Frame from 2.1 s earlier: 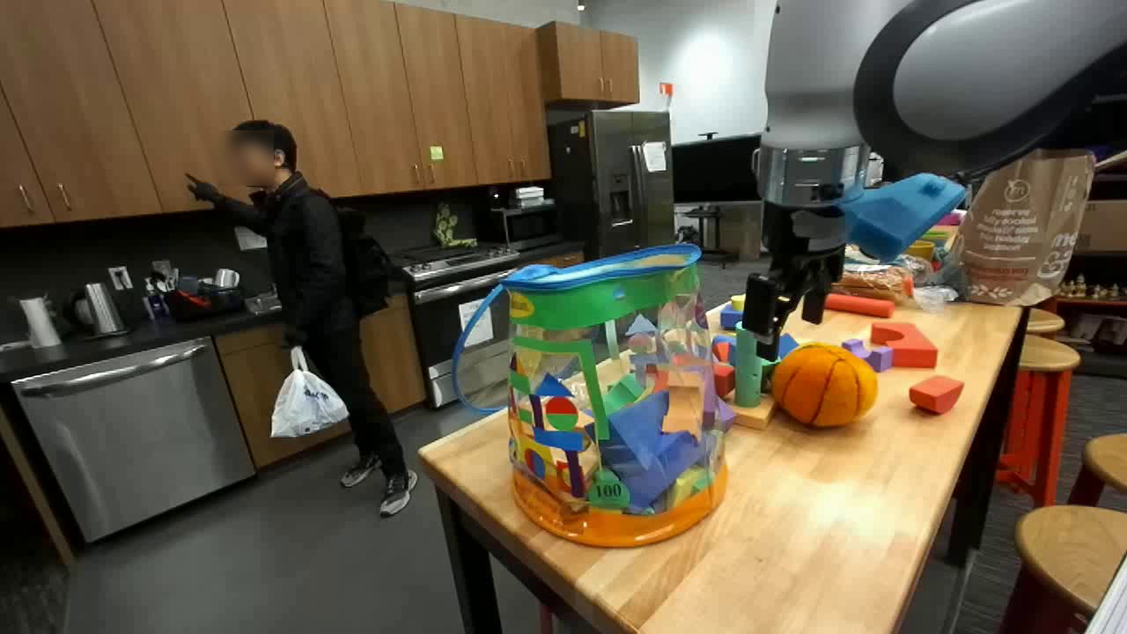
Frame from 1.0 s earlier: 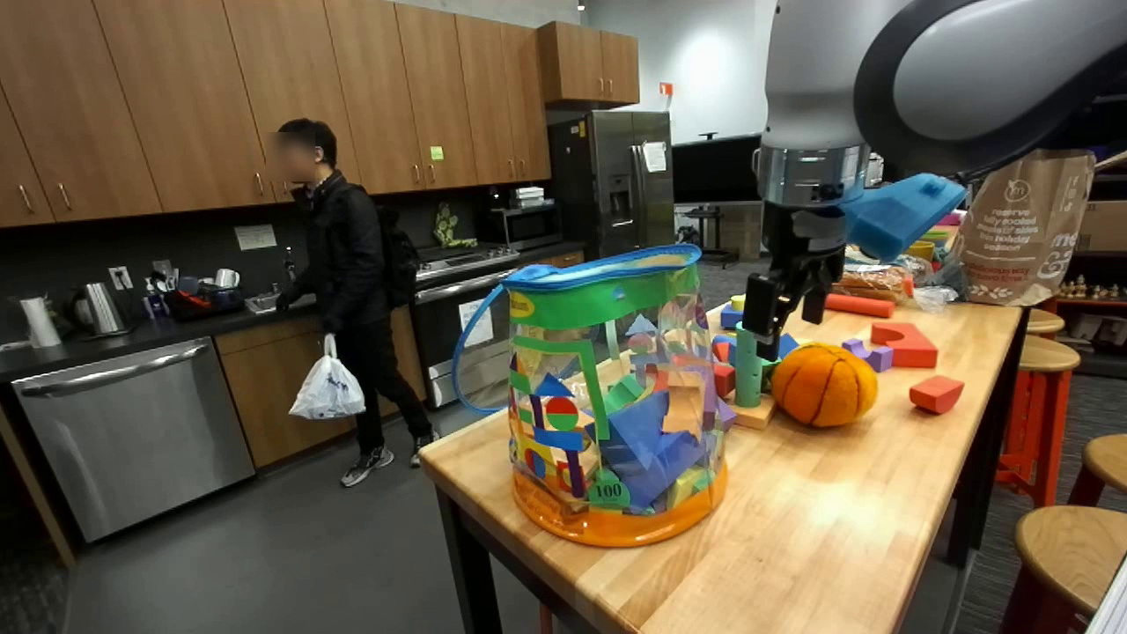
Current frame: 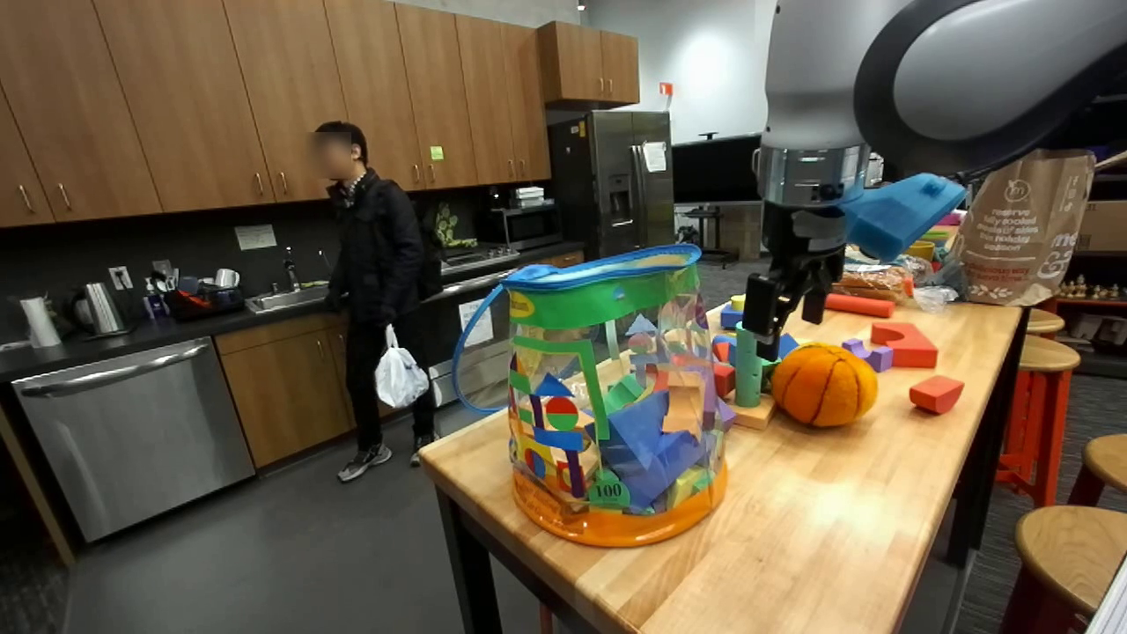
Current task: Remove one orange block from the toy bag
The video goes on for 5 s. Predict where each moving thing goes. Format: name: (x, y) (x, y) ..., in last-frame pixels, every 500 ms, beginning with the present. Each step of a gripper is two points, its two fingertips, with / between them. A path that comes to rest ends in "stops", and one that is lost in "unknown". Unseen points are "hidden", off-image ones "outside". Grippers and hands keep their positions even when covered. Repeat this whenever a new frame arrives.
gripper: (808, 325)/(768, 359) (808, 325)/(768, 359) (825, 324)/(785, 361) (844, 251)/(806, 292) (798, 145)/(756, 188) (682, 88)/(644, 142) (588, 108)/(554, 163) (589, 116)/(551, 168) (616, 157)/(571, 194) (618, 225)/(572, 259) (612, 245)/(568, 282)

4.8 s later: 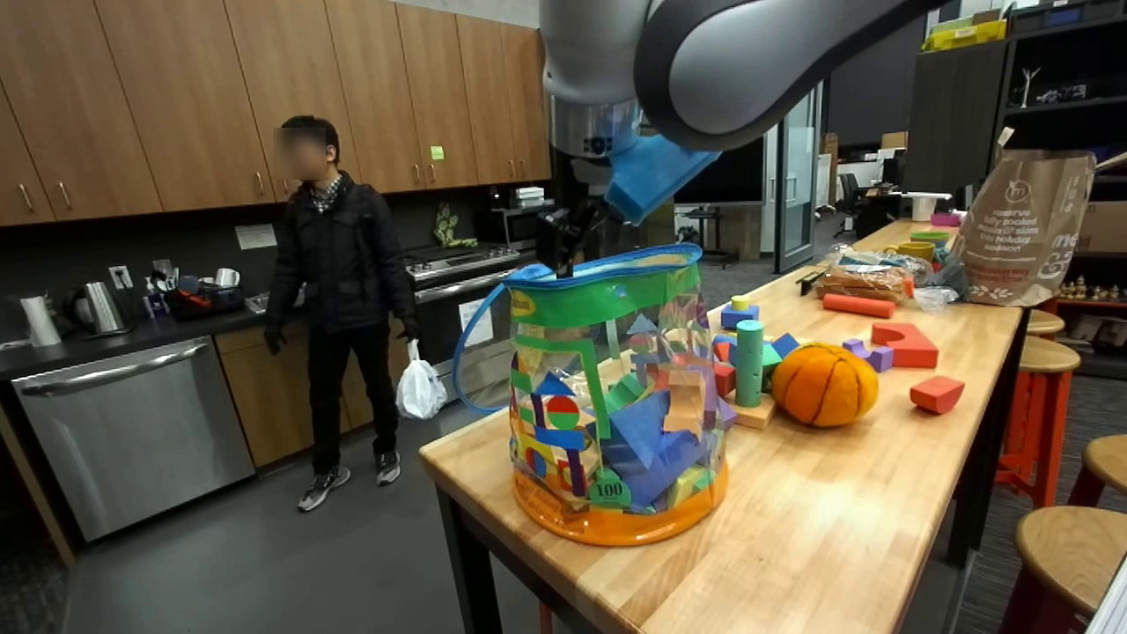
gripper: (611, 245)/(567, 281) (622, 235)/(582, 276) (596, 206)/(562, 248) (574, 276)/(545, 320) (591, 303)/(558, 344) (593, 316)/(556, 354) (592, 307)/(554, 345) (595, 346)/(560, 384) (590, 377)/(554, 414) (578, 379)/(540, 412) (563, 376)/(523, 407)

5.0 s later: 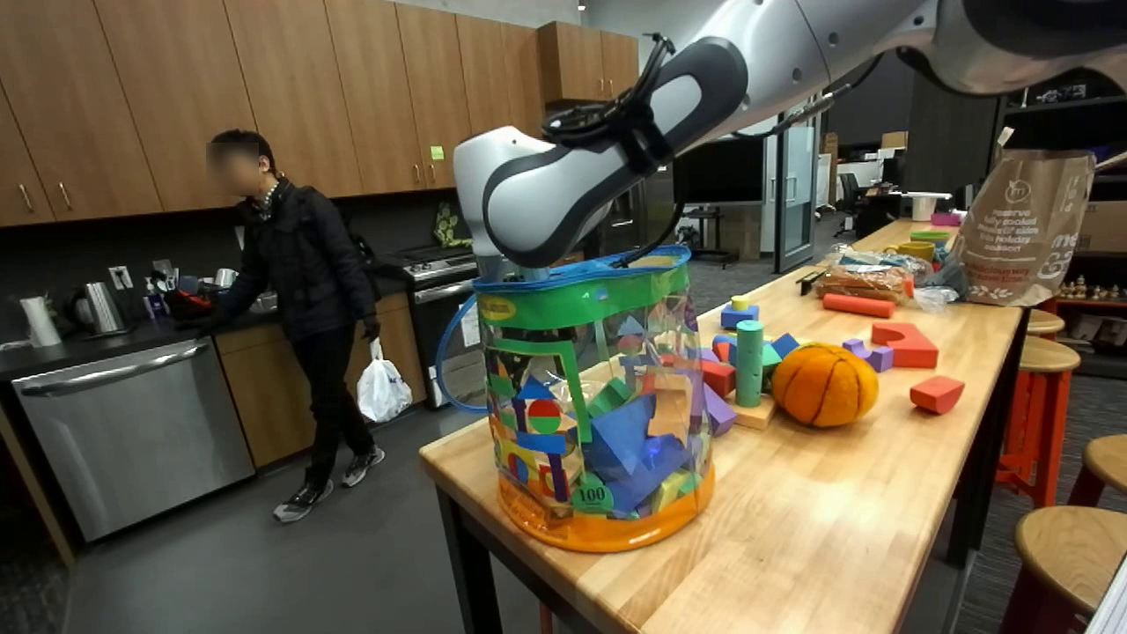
orange block: hidden hidden hidden hidden hidden hidden (559, 344) (566, 282) (605, 240) (644, 197) (667, 171)
gripper: (563, 376)/(523, 407) (566, 387)/(526, 419) (569, 395)/(530, 427) (567, 405)/(539, 428) (558, 411)/(549, 419) (557, 382)/(551, 387) (568, 324)/(562, 329) (580, 271)/(574, 276) (595, 211)/(589, 215) (641, 163)/(634, 167) (700, 175)/(693, 177)

